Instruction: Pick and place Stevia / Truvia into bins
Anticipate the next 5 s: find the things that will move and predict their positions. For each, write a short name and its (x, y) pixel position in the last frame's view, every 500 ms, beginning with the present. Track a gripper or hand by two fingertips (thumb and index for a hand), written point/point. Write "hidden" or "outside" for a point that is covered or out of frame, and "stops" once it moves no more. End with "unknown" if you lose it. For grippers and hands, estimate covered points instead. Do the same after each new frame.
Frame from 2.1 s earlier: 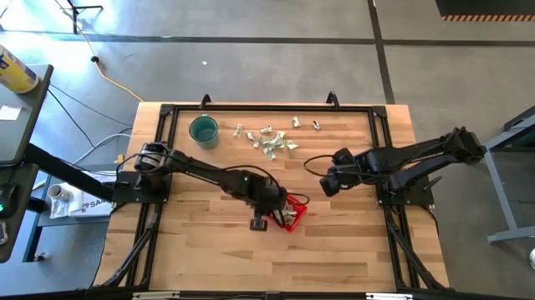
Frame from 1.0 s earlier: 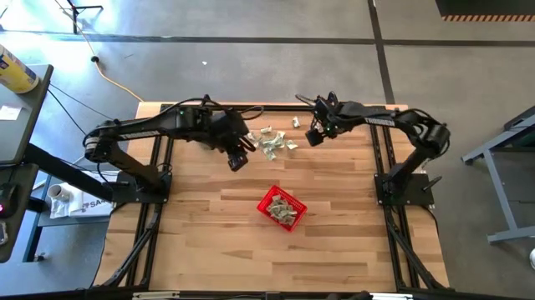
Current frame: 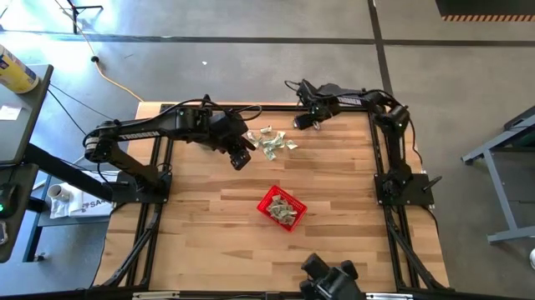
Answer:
small sweetener packet 1: (316, 125) (317, 125) hidden hidden hidden hidden hidden (283, 210) stops
hand on the left: outside outside outside outside outside outside outside (196, 298)/(195, 288) (198, 297)/(199, 287) (202, 297)/(204, 285) (204, 298)/(208, 287)
robot's left gripper: (241, 143)/(248, 153) (237, 143)/(244, 153) (237, 143)/(244, 153) (230, 148)/(237, 158) (225, 151)/(230, 163) (219, 151)/(223, 164) (225, 137)/(231, 147) (235, 120)/(241, 129) (232, 117)/(239, 125) (234, 124)/(240, 132) (236, 131)/(239, 135)
robot's right gripper: (310, 125)/(319, 121) (314, 132)/(322, 128) (316, 130)/(317, 129) (301, 145)/(302, 145) (289, 199)/(290, 197) (290, 198)/(298, 187) (299, 188)/(312, 179) (304, 175)/(314, 165) (307, 168)/(317, 158) stops

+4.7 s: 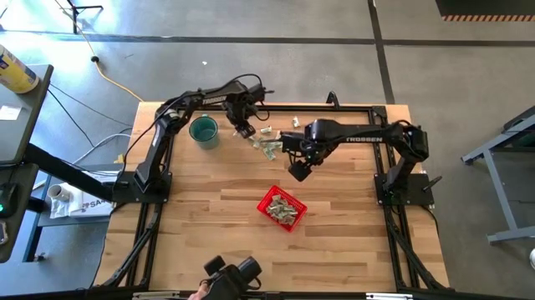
small sweetener packet 2: (237, 131) hidden hidden hidden (281, 204) (279, 206) (279, 206) (279, 206) (279, 206) hidden hidden
robot's left gripper: (235, 125)/(239, 131) (236, 133)/(238, 135) (247, 133)/(247, 133) (273, 187)/(273, 188) (270, 192)/(270, 204) (257, 147)/(260, 158) (229, 121)/(234, 129) (221, 119)/(227, 126) (218, 116)/(223, 123) (213, 116)/(219, 123) (211, 113)/(216, 121)
robot's right gripper: (307, 169)/(317, 160) (307, 170)/(317, 160) (317, 160)/(329, 150) (333, 168)/(347, 160) (342, 186)/(355, 178) (322, 160)/(336, 154) (295, 128)/(307, 125) (289, 122)/(300, 118) (294, 124)/(302, 121) (297, 125)/(298, 124) (293, 181)/(293, 180)

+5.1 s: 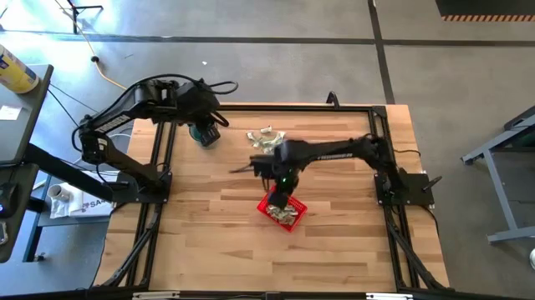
hand on the left: outside outside outside (219, 292)/(204, 288) (215, 294)/(207, 286) (212, 296)/(214, 283) (221, 293)/(221, 281) (227, 289)/(222, 279) (226, 290)/(224, 280) (225, 291)/(224, 278) outside
robot's left gripper: (210, 112)/(215, 120) (196, 124)/(201, 132) (233, 142)/(237, 149) (240, 133)/(240, 140) (252, 129)/(250, 136) (246, 119)/(247, 127) (252, 126)/(249, 138) (253, 130)/(250, 140) (251, 131)/(249, 141) (251, 134)/(250, 138) (257, 150)/(257, 151)
robot's right gripper: (288, 191)/(288, 190) (288, 195)/(292, 186) (305, 165)/(316, 156) (322, 163)/(332, 154) (323, 165)/(332, 156) (322, 157)/(330, 147) (321, 152)/(328, 143) stops

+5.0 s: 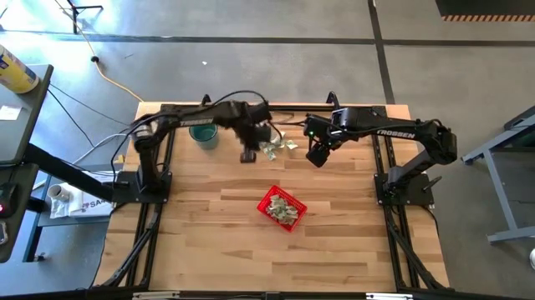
small sweetener packet 5: (291, 145) (291, 145) (291, 145) hidden hidden hidden hidden hidden hidden hidden (285, 222)
robot's left gripper: (257, 150)/(257, 151) (270, 198)/(269, 200) (268, 198)/(265, 207) (242, 174)/(243, 184) (215, 158)/(220, 165) (211, 151)/(217, 157) (211, 151)/(216, 157) (211, 152)/(217, 158) (212, 156)/(216, 163) (216, 159)/(220, 167) (231, 162)/(234, 170)
robot's right gripper: (319, 150)/(326, 142) (337, 157)/(344, 150) (337, 172)/(346, 165) (308, 160)/(312, 150) (301, 154)/(299, 144) (292, 151)/(291, 142) (291, 149)/(290, 142) (295, 138)/(295, 138) (291, 172)/(291, 172) (288, 211)/(290, 207) (286, 210)/(293, 202)

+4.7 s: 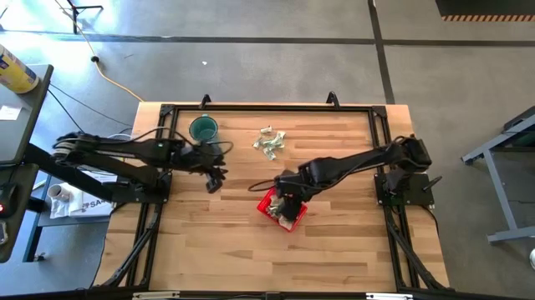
small sweetener packet 6: (257, 142) (257, 142) (257, 142) (257, 142) (257, 142) (257, 142) hidden hidden hidden hidden (273, 201)
robot's left gripper: (225, 163)/(228, 171) (223, 159)/(226, 166) (210, 157)/(214, 164) (209, 155)/(213, 163) (216, 154)/(220, 162) (241, 151)/(246, 158) (252, 138)/(260, 146) (252, 142)/(258, 149) (251, 144)/(252, 145) (264, 177)/(265, 179) (266, 207)/(266, 210)
robot's right gripper: (290, 206)/(296, 198) (280, 211)/(282, 208) (270, 208)/(270, 207) (275, 210)/(276, 210) (283, 212)/(283, 211) (299, 176)/(305, 169) (305, 170)/(315, 159) (306, 167)/(315, 156) (307, 161)/(315, 150) (314, 168)/(321, 158) (337, 172)/(346, 165)

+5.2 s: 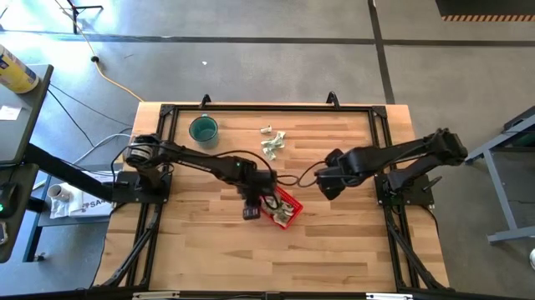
small sweetener packet 7: (279, 137) (279, 137) (279, 137) hidden hidden hidden hidden hidden hidden hidden (298, 163)
robot's left gripper: (258, 200)/(259, 207) (241, 169)/(244, 181) (210, 150)/(217, 160) (209, 144)/(217, 153) (209, 141)/(217, 150) (209, 137)/(217, 146) (208, 137)/(216, 147) (208, 137)/(216, 147) (222, 142)/(227, 153) (220, 146)/(225, 157) (220, 147)/(226, 157)
robot's right gripper: (339, 179)/(348, 172) (309, 166)/(318, 161) (286, 151)/(294, 148) (279, 145)/(288, 146) (280, 145)/(287, 146) (276, 144)/(281, 146) (278, 145)/(278, 145) (282, 164)/(282, 164) (281, 207)/(281, 207) (290, 174)/(290, 174) (295, 160)/(300, 157)

